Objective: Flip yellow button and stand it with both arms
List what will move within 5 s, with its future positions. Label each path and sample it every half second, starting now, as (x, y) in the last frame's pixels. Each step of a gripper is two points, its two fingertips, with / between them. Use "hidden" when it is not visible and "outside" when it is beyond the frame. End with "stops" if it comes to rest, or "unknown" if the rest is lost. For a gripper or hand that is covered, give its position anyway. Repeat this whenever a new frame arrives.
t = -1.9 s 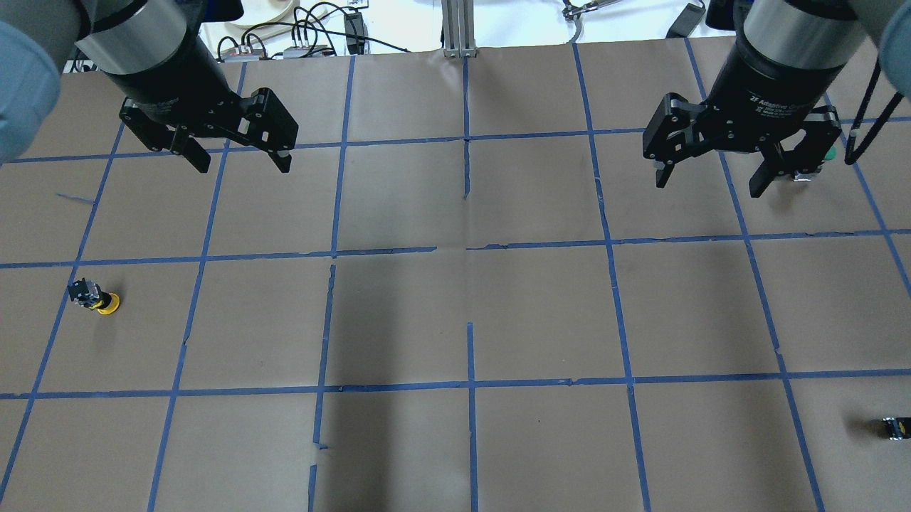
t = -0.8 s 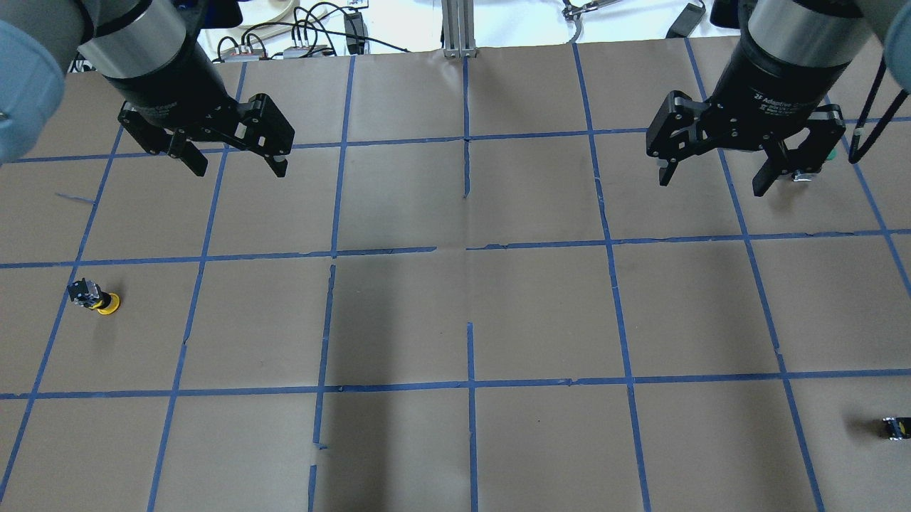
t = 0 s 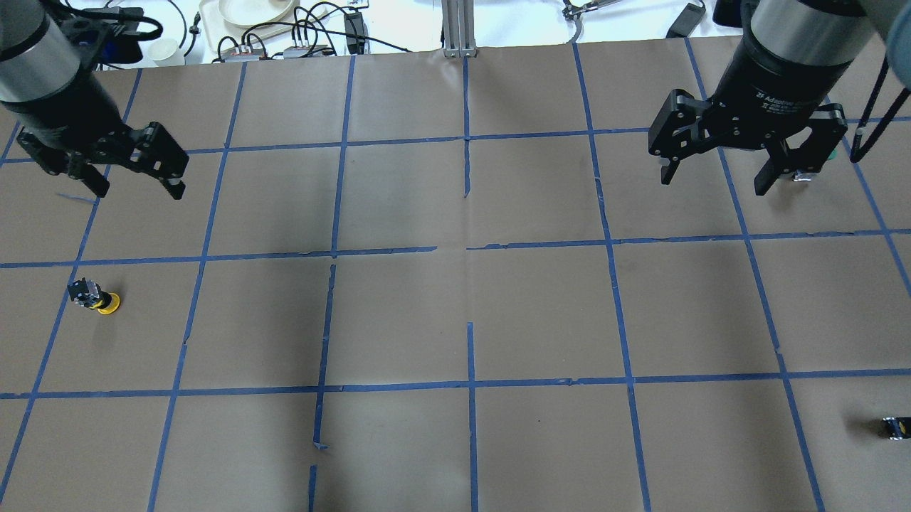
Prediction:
yellow push button: (94, 297) (94, 297) (94, 297) (94, 297) (94, 297) (94, 297) (94, 297) (108, 292) (170, 285) (270, 276) (408, 224)
robot's left gripper: (107, 193)/(177, 194) (47, 231)/(105, 236) (40, 235)/(80, 254) (58, 248)/(75, 282) (68, 265)/(79, 303) (81, 279)/(92, 315) (86, 278)/(96, 305) (86, 277)/(93, 294) (155, 269)/(162, 283) (293, 259)/(298, 264) (409, 221)/(412, 216)
robot's right gripper: (669, 179)/(757, 189) (670, 179)/(758, 190) (670, 179)/(758, 190) (673, 182)/(761, 191) (675, 187)/(763, 195) (673, 192)/(761, 200) (672, 191)/(760, 200) (671, 192)/(758, 201) (665, 184)/(753, 194) (660, 185)/(747, 199) (616, 149)/(682, 199)

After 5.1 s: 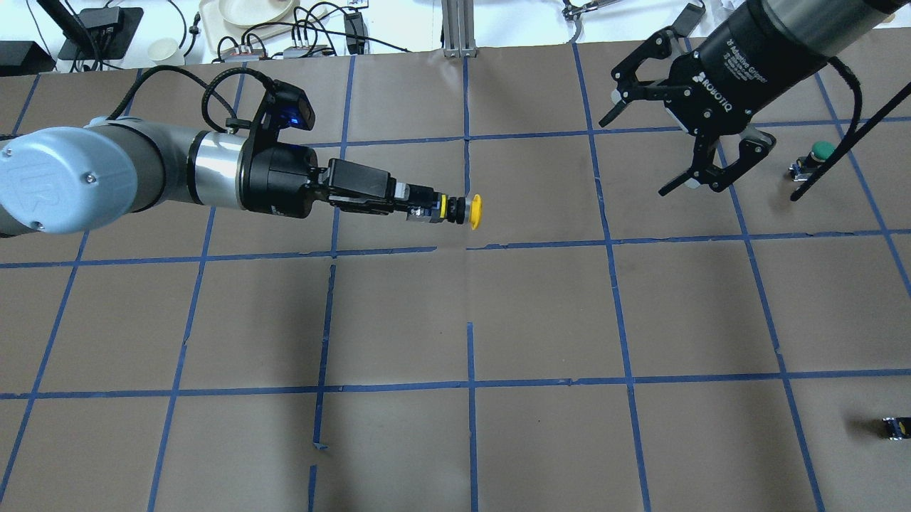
yellow push button: (444, 209) (480, 179) (491, 173) (495, 165) (496, 159) (497, 158) (497, 159) (498, 159) (500, 158) (543, 161) (646, 191)
robot's left gripper: (427, 209)/(430, 203) (467, 178)/(469, 169) (480, 175)/(483, 166) (481, 169)/(483, 159) (482, 161)/(483, 150) (483, 161)/(484, 150) (483, 162)/(484, 151) (483, 163)/(484, 152) (480, 165)/(482, 150) (462, 172)/(464, 146) (422, 194)/(432, 170)
robot's right gripper: (609, 132)/(666, 192) (570, 87)/(600, 166) (536, 100)/(562, 180) (527, 121)/(552, 199) (509, 126)/(535, 204) (509, 126)/(534, 202) (508, 138)/(526, 195) (510, 150)/(521, 184) (512, 148)/(523, 183) (558, 143)/(569, 176) (647, 176)/(671, 199)

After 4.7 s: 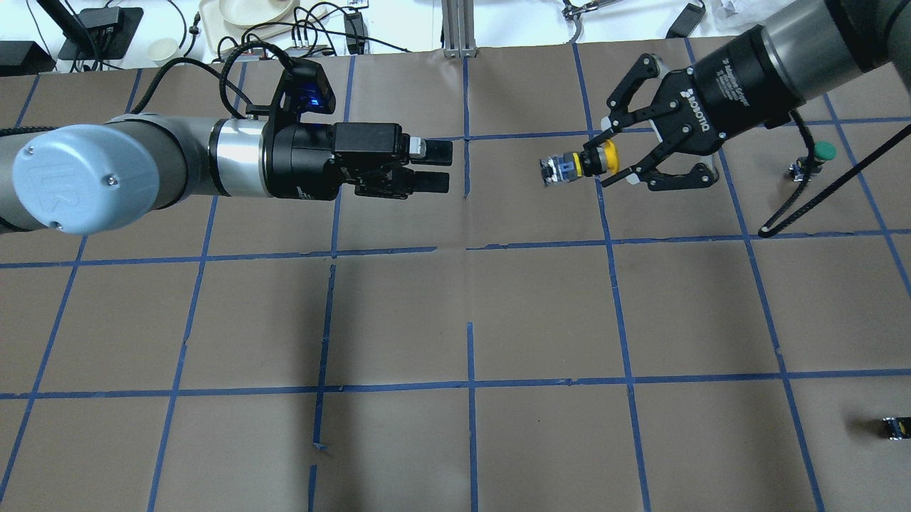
yellow push button: (579, 165) (694, 210) (750, 220) (800, 227) (825, 236) (838, 245) (848, 254) (844, 258) (840, 264) stops
robot's left gripper: (448, 183)/(452, 157) (405, 199)/(421, 173) (343, 216)/(380, 198) (269, 201)/(326, 192) (234, 160)/(304, 159) (199, 145)/(275, 150) stops
robot's right gripper: (595, 153)/(611, 183) (689, 189)/(716, 204) (776, 203)/(800, 199) (817, 221)/(835, 205) (842, 238)/(855, 219) (855, 248)/(865, 227) (853, 253)/(861, 232) (848, 257)/(856, 237) (845, 272)/(863, 233) (872, 263)/(903, 225) (865, 228)/outside

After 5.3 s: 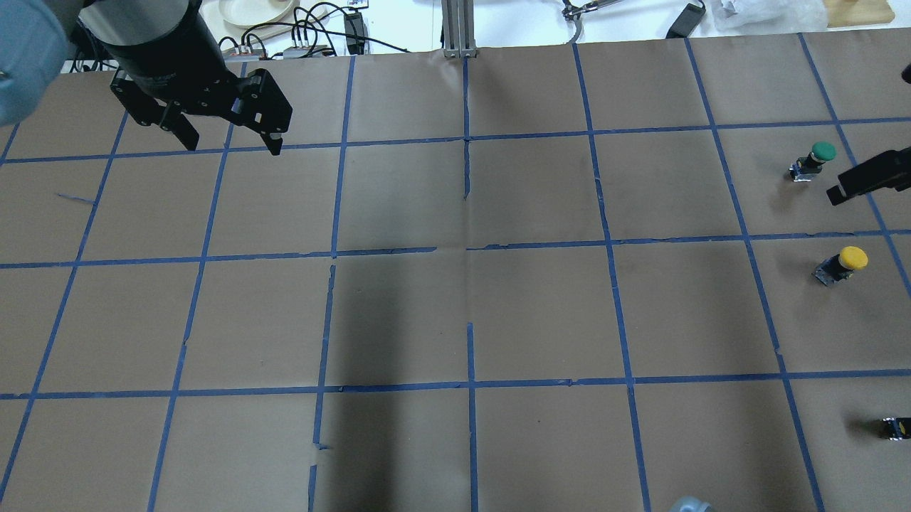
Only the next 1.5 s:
robot's right gripper: (843, 199)/(903, 185) (767, 163)/(847, 172) (676, 180)/(764, 194) (655, 198)/(743, 213)

